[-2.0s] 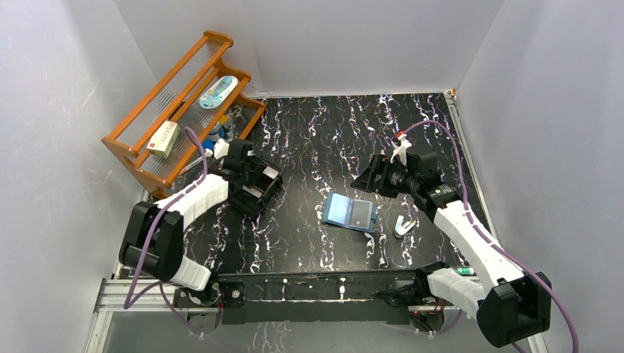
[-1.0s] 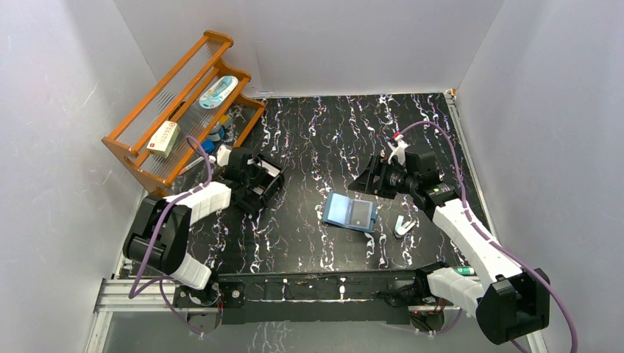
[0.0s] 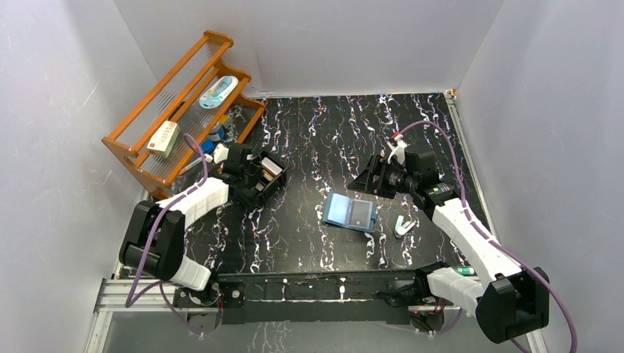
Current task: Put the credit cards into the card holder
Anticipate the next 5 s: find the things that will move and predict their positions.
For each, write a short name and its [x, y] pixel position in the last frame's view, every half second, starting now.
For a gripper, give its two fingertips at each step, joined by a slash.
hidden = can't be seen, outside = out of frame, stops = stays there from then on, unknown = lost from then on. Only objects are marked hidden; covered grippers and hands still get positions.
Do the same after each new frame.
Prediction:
orange credit card: [267, 171] [264, 166] [274, 168] [283, 172] [269, 172] [264, 173] stops
robot's left gripper: [261, 173]/[261, 172] [256, 171]/[257, 170] [269, 165]/[270, 164] [270, 173]/[270, 172] [256, 164]/[257, 163] [255, 169]/[259, 167] [255, 170]/[260, 167] [257, 169]/[264, 160] [263, 172]/[267, 167] [265, 182]/[270, 177] [262, 189]/[268, 183]
robot's right gripper: [349, 185]/[364, 189] [350, 184]/[365, 188] [354, 194]/[370, 199] [336, 193]/[349, 196] [336, 194]/[350, 197] [336, 195]/[351, 198] [336, 195]/[351, 198] [337, 195]/[351, 198] [315, 176]/[329, 179] [291, 163]/[302, 165] [279, 155]/[289, 156]

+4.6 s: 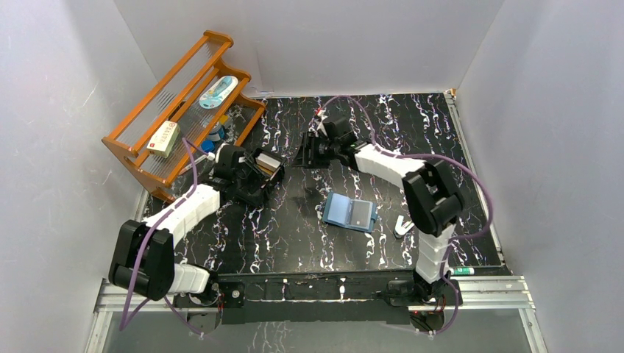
grey credit card with black stripe: [269, 161] [270, 162] [271, 163] [273, 169] [275, 174] stops
robot's left gripper: [265, 181]/[270, 176] [263, 188]/[268, 183] [252, 169]/[260, 160] [256, 168]/[263, 159] [261, 182]/[268, 174] [267, 179]/[273, 172] [269, 173]/[272, 169] [269, 171]/[271, 168] [270, 171]/[273, 168] [268, 175]/[271, 170] [255, 180]/[266, 173]
robot's right gripper: [293, 164]/[304, 165] [280, 156]/[290, 157] [280, 157]/[285, 158] [283, 168]/[289, 169] [283, 170]/[288, 171] [283, 170]/[288, 171] [283, 171]/[288, 172] stops

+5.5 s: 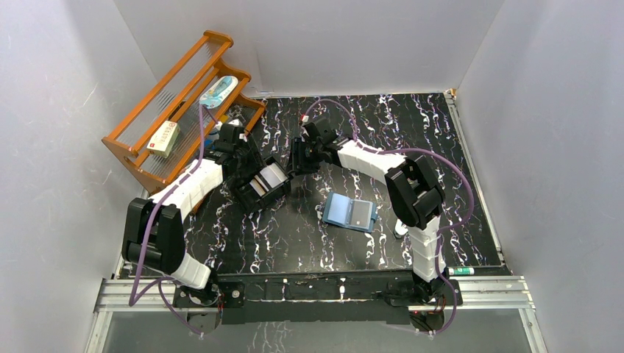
robot's left gripper: [252, 170]/[264, 165] [260, 172]/[261, 172] [259, 178]/[260, 177] [260, 179]/[261, 178] [259, 179]/[260, 178] [260, 181]/[261, 181] [261, 182]/[261, 182] [260, 184]/[262, 182] [260, 182]/[261, 180] stops
robot's right gripper: [286, 172]/[296, 173] [280, 165]/[290, 165] [267, 171]/[276, 170] [267, 174]/[276, 172] [264, 173]/[271, 172] [261, 172]/[267, 172] [265, 176]/[270, 176] [268, 175]/[273, 174] [265, 177]/[270, 175] stops

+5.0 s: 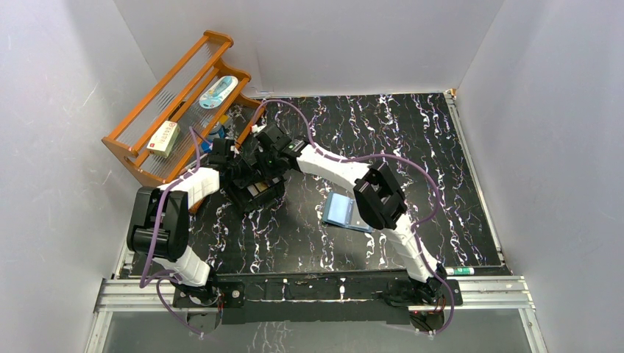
grey credit card with black stripe: hidden hidden hidden [281, 173] [310, 187] [350, 206] [361, 212] stops
robot's left gripper: [261, 178]/[262, 177] [261, 179]/[262, 178] [248, 153]/[258, 146] [256, 163]/[264, 158] [293, 190]/[300, 188] [304, 206]/[313, 205] [317, 209]/[326, 207] [325, 215]/[327, 215] [327, 217]/[328, 217] stops
robot's right gripper: [264, 179]/[268, 177] [267, 177]/[267, 177] [264, 170]/[264, 170] [285, 173]/[285, 173] [322, 178]/[322, 178] [352, 202]/[352, 202] [362, 210]/[362, 210] [361, 207]/[361, 207] [363, 209]/[363, 209] [364, 212]/[364, 212] [363, 215]/[363, 215]

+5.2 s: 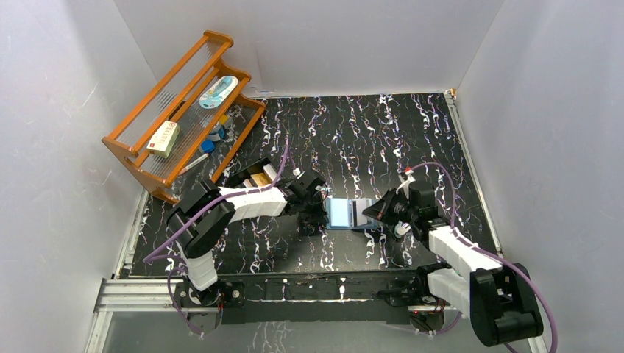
grey credit card with black stripe: [362, 212] [362, 205] [360, 212] [358, 213] [355, 213] [353, 213] [349, 212] [347, 212] stops
robot's right gripper: [364, 210]/[364, 210] [364, 203]/[364, 203] [362, 210]/[362, 210] [358, 213]/[358, 213] [356, 211]/[356, 211] [354, 212]/[354, 212] [348, 211]/[348, 211] [346, 204]/[350, 207] [348, 203]/[355, 206] [343, 207]/[349, 210] [342, 207]/[346, 209]

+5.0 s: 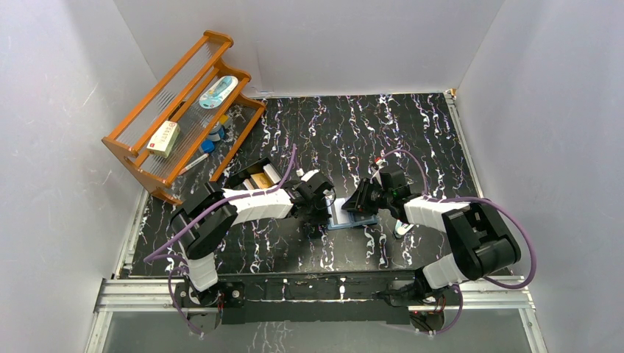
robot's left gripper: [326, 221]/[328, 221] [315, 218]/[327, 216] [291, 189]/[307, 185] [258, 174]/[266, 169] [262, 179]/[271, 173] [266, 180]/[274, 174] [270, 174]/[272, 173] [268, 176]/[269, 175] stops
robot's right gripper: [342, 206]/[346, 208] [346, 205]/[351, 207] [349, 201]/[357, 203] [350, 201]/[359, 202] [350, 198]/[358, 199] [352, 197]/[361, 199] [352, 197]/[361, 199] [351, 198]/[359, 200] [350, 200]/[358, 202] stops

